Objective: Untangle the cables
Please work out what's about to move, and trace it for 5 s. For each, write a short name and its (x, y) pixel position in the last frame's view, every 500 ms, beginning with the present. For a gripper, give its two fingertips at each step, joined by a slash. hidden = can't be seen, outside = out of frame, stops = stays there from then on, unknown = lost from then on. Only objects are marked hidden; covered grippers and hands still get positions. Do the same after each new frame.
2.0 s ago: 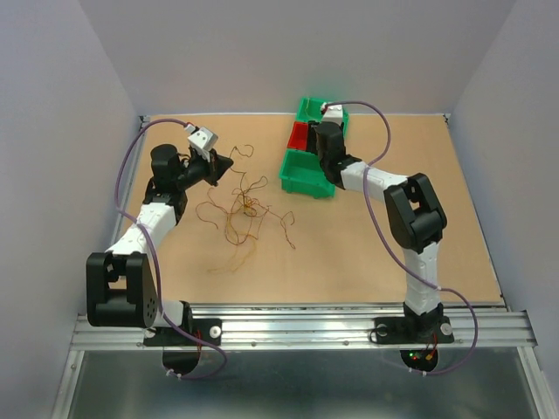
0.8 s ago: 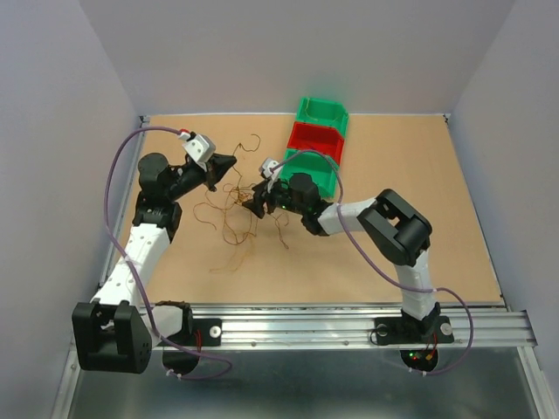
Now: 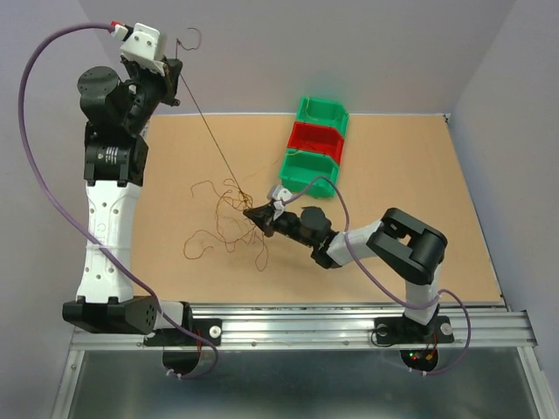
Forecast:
dark brown cable: (215, 142) (197, 144) (154, 103) (216, 136) (258, 154) (260, 161) (273, 143) (276, 143) (283, 160) (301, 175) (304, 182)
yellow cable: (236, 218) (279, 255) (282, 255) (286, 255) stops
red-orange cable: (230, 227) (272, 263) (283, 252) (290, 251) stops
robot's left gripper: (177, 59)/(177, 59) (92, 12)/(92, 12) (126, 33)/(126, 33) (195, 93)/(195, 93) (242, 123)/(242, 123) (245, 124)/(245, 124) (265, 141)/(265, 141) (265, 140)/(265, 140) (272, 150)/(272, 150) (279, 162)/(279, 162) (277, 163)/(277, 163)
robot's right gripper: (244, 214)/(244, 214) (292, 248)/(292, 248) (298, 246)/(314, 232) (265, 214)/(285, 192) (237, 200)/(239, 196) (253, 201)/(253, 201) (264, 91)/(264, 91) (279, 102)/(279, 102) (273, 164)/(273, 164) (281, 164)/(282, 163) (289, 167)/(290, 165)

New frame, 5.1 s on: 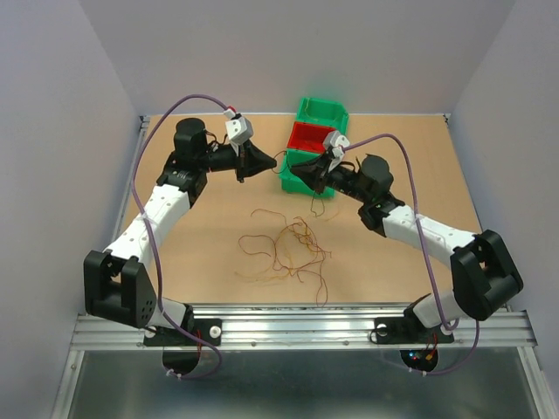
dark brown cable: (303, 183) (302, 192) (305, 186) (308, 186) (304, 188) (306, 162) (310, 97) (312, 102) (313, 127) (317, 141) (315, 148)
robot's left gripper: (277, 163)/(277, 163) (277, 165)/(277, 165) (278, 167)/(278, 167) (284, 169)/(284, 169) (284, 166)/(284, 168) (262, 152)/(270, 166) (257, 143)/(267, 158) stops
robot's right gripper: (290, 167)/(291, 165) (289, 169)/(294, 160) (283, 175)/(295, 155) (278, 176)/(289, 152) (280, 164)/(280, 164) (292, 131)/(292, 131) (300, 58)/(300, 58) (311, 88)/(311, 88) (308, 124)/(308, 124) (314, 135)/(314, 135) (306, 155)/(306, 155)

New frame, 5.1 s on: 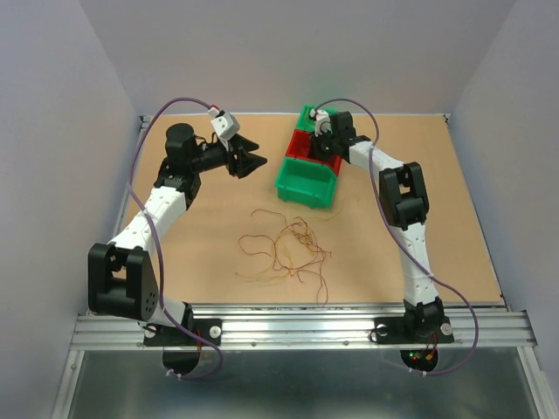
robot's left gripper: (259, 145)/(267, 160) (258, 146)/(267, 160) (258, 146)/(267, 161) (258, 146)/(267, 160) (263, 156)/(277, 177) (266, 161)/(280, 183) (266, 168)/(279, 190) (276, 184)/(285, 206) (277, 183)/(286, 205) (285, 189)/(290, 212) (289, 195)/(289, 222)
robot's right gripper: (307, 157)/(307, 157) (307, 159)/(314, 157) (305, 133)/(321, 130) (309, 143)/(324, 140) (315, 178)/(339, 173) (326, 203)/(349, 202) (306, 209)/(327, 205) (308, 221)/(321, 217) (310, 232)/(310, 232) (304, 220)/(304, 220) (299, 224)/(299, 224)

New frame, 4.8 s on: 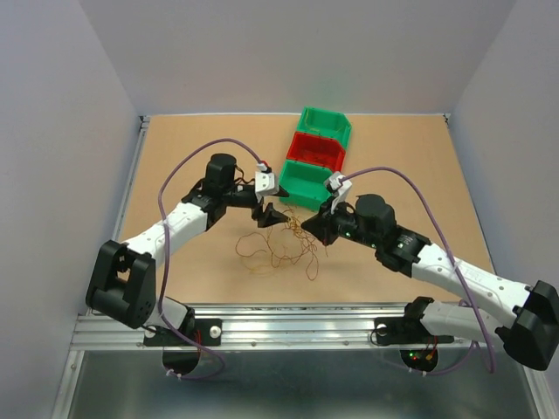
yellow cable: (284, 243) (281, 248) (281, 250) (304, 203) (315, 188) (321, 195) (329, 206) (331, 183) (322, 167) (323, 164) (326, 164)
red-orange cable: (284, 244) (280, 247) (279, 250) (293, 196) (260, 191) (217, 189) (219, 195) (231, 206) (225, 201) stops
robot's left gripper: (289, 195)/(291, 220) (289, 199)/(288, 229) (293, 222)/(293, 222) (252, 171)/(252, 171) (193, 147)/(193, 147) (122, 129)/(122, 129) (154, 144)/(164, 147) (219, 158)/(236, 178) (273, 179)/(282, 207) (276, 191)/(283, 214) (285, 210)/(285, 210)
robot's right gripper: (300, 224)/(300, 224) (299, 227)/(299, 227) (304, 225)/(304, 225) (379, 199)/(379, 199) (418, 200)/(418, 200) (433, 203)/(433, 203) (391, 187)/(391, 187) (383, 153)/(383, 153) (364, 129)/(364, 129) (370, 128)/(370, 128) (377, 124)/(377, 124)

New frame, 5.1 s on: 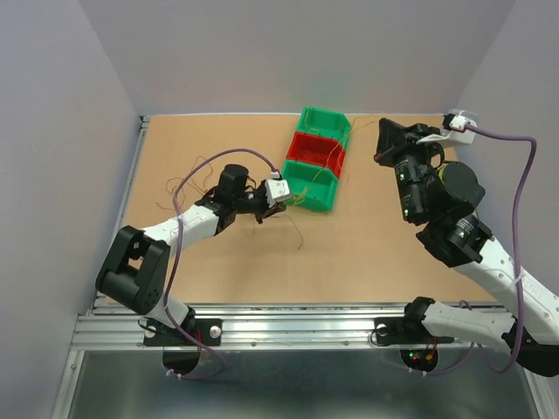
yellow cable: (327, 164) (393, 120) (389, 98) (358, 98) (352, 96) (351, 93) (363, 89) (346, 106) (322, 124) stops
robot's left gripper: (284, 207)/(284, 207) (231, 175)/(231, 175) (224, 169)/(224, 169) (225, 170)/(225, 170) (227, 169)/(227, 169) stops
robot's right gripper: (386, 116)/(386, 116) (433, 100)/(433, 100) (428, 81)/(428, 81) (383, 64)/(383, 64) (379, 75)/(379, 75) (374, 81)/(374, 81) (405, 56)/(405, 56) (387, 74)/(387, 74) (334, 93)/(334, 93) (310, 90)/(310, 90) (293, 99)/(293, 99)

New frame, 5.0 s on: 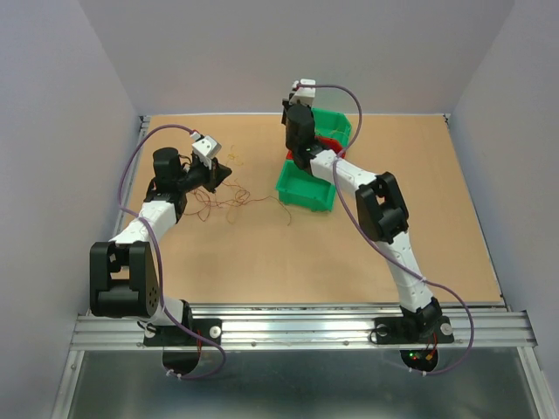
yellow cable: (321, 128) (321, 125) (318, 123) (319, 124) (326, 129) (331, 131) stops
red-orange cable: (227, 200) (227, 200) (227, 200) (227, 200) (227, 200) (227, 200) (227, 200) (221, 204) (214, 209) (212, 217) (208, 210)
robot's left gripper: (230, 170)/(230, 170) (231, 171)/(231, 171) (231, 172)/(231, 172) (231, 172)/(231, 172) (231, 172)/(231, 172) (231, 173)/(231, 173) (232, 173)/(232, 173) (234, 169)/(234, 169) (222, 155)/(222, 155) (224, 163)/(224, 163) (212, 120)/(212, 120)
robot's right gripper: (293, 99)/(293, 99) (322, 113)/(322, 113) (338, 120)/(338, 120) (332, 128)/(332, 128) (336, 141)/(337, 141) (331, 133)/(339, 133) (336, 114)/(355, 116) (274, 180)/(292, 167) (235, 197)/(245, 175) (221, 218)/(226, 194) (217, 223)/(219, 211)

